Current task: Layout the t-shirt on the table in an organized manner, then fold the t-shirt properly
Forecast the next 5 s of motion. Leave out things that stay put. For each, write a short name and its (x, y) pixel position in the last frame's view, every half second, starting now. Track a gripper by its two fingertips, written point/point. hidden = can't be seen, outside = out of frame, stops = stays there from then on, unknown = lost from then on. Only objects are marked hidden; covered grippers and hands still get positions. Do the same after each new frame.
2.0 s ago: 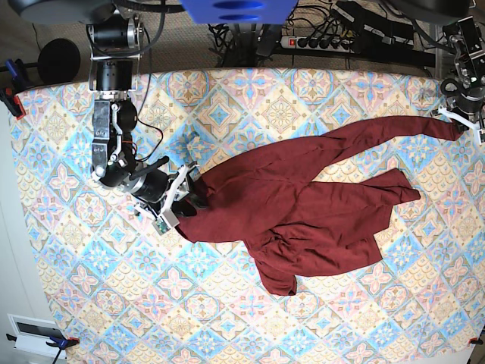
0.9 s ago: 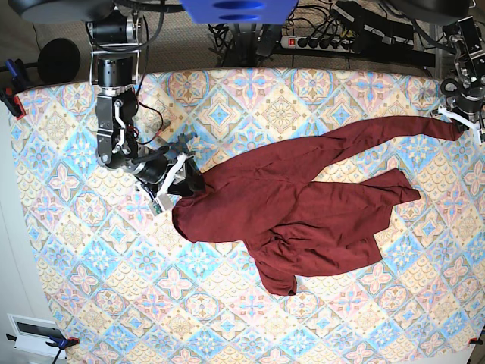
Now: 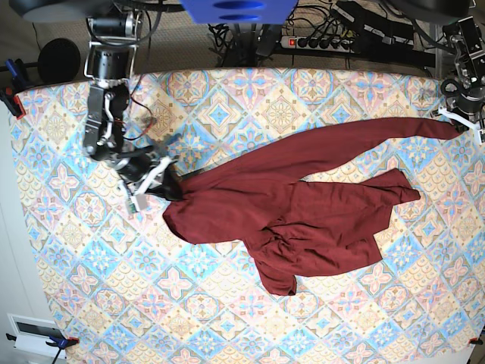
dark red long-sleeved t-shirt: (300, 201) (281, 198) (267, 191) (265, 185) stops
robot's left gripper: (460, 131)/(459, 132) (423, 152)/(422, 152) (397, 126)/(396, 126) (409, 103)/(408, 102) (420, 103)/(418, 103) (439, 125)/(437, 125) (412, 129)/(410, 128) (427, 119)/(426, 118) (418, 114)/(409, 109) (423, 130)/(408, 126) (405, 172)/(392, 175)
robot's right gripper: (181, 191)/(180, 191) (122, 174)/(121, 174) (87, 145)/(86, 146) (87, 139)/(86, 139) stops

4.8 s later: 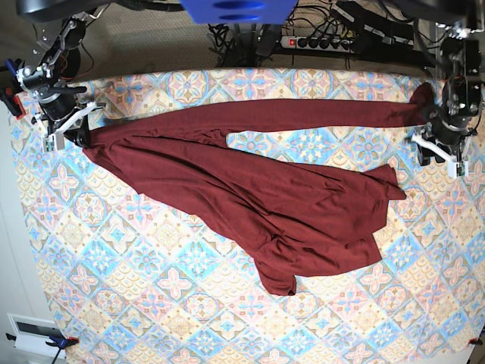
dark red long-sleeved t-shirt: (268, 184) (268, 184) (268, 184) (268, 184) (268, 183) (277, 177) (276, 172) (276, 171) (276, 171) (281, 171) (286, 171)
robot's left gripper: (428, 161)/(415, 162) (408, 187)/(395, 191) (401, 199)/(390, 205) (398, 192)/(390, 197) (411, 209)/(410, 209) (432, 163)/(430, 163) (435, 134)/(420, 137) (436, 208)/(420, 218) (385, 231)/(367, 239) (375, 240)/(375, 240) (415, 290)/(414, 291)

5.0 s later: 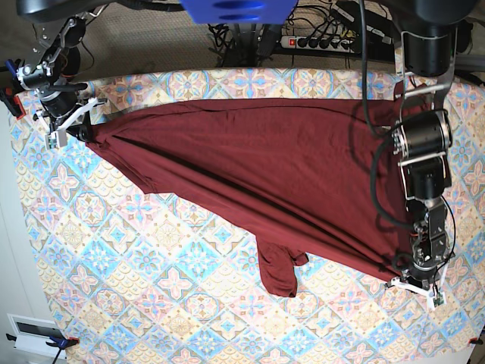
dark red long-sleeved t-shirt: (286, 171) (281, 176) (277, 179) (277, 179) (277, 179) (278, 177) (283, 174) stops
robot's left gripper: (415, 290)/(414, 291) (443, 294)/(431, 299) (412, 209)/(399, 213) (417, 163)/(403, 170) (415, 168)/(407, 172) (418, 159)/(417, 159) (434, 122)/(433, 122) (460, 156)/(440, 165) (419, 182)/(399, 191) (400, 187)/(388, 192) (407, 242)/(406, 243)

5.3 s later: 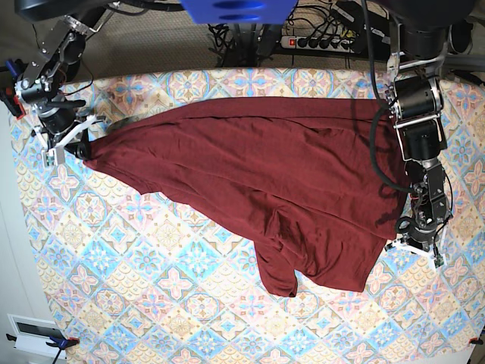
dark red long-sleeved t-shirt: (282, 176) (286, 178) (281, 180) (281, 180) (281, 180) (281, 181) (281, 182) (286, 189) (289, 189) (285, 189) (281, 188)
robot's left gripper: (413, 249)/(412, 250) (421, 235)/(413, 238) (417, 161)/(407, 165) (418, 112)/(400, 116) (427, 106)/(411, 114) (383, 100)/(376, 100) (407, 135)/(406, 135) (462, 193)/(461, 193) (474, 192)/(473, 193) (410, 184)/(409, 184) (388, 152)/(386, 153)
robot's right gripper: (88, 151)/(87, 151) (88, 181)/(87, 181) (77, 171)/(76, 171) stops

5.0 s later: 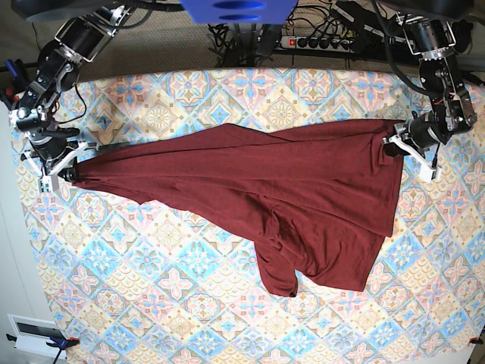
dark red long-sleeved t-shirt: (281, 188) (281, 188) (281, 188) (281, 188) (281, 188) (281, 187) (280, 187) (280, 187) (280, 187) (280, 187) (271, 191)
robot's left gripper: (388, 153)/(386, 153) (410, 146)/(396, 147) (397, 142)/(380, 141) (413, 135)/(396, 136) (392, 131)/(381, 131) (390, 134)/(389, 134) (397, 132)/(396, 131) stops
robot's right gripper: (75, 174)/(74, 174) (77, 171)/(76, 171) (77, 171)/(76, 171) (77, 171)/(76, 171) (77, 171)/(77, 171) (83, 150)/(74, 151) (130, 209)/(121, 215) (142, 204)/(133, 212) (142, 197)/(133, 205) (140, 192)/(135, 196) (112, 208)/(111, 208)

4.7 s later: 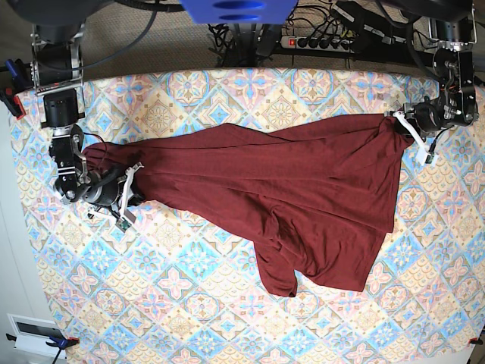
dark red long-sleeved t-shirt: (280, 187) (264, 193) (264, 194) (264, 194) (264, 194) (264, 195) (264, 195) (265, 195) (265, 193) (261, 187) (258, 178)
robot's left gripper: (396, 130)/(395, 130) (396, 130)/(394, 130) (395, 130)/(394, 130) (394, 130)/(392, 129) (402, 135)/(401, 135) (416, 143)/(414, 143) (420, 147)/(418, 147) (414, 144)/(413, 144) (412, 143)/(411, 143) (415, 119)/(414, 118) (429, 126)/(427, 125)
robot's right gripper: (138, 194)/(137, 194) (102, 242)/(102, 242) (97, 226)/(92, 227) (109, 199)/(97, 206) (119, 167)/(107, 175) (119, 146)/(108, 155) (136, 135)/(126, 146) (135, 146)/(126, 159) (138, 154)/(137, 155) (132, 120)/(131, 121) (116, 121)/(116, 122)

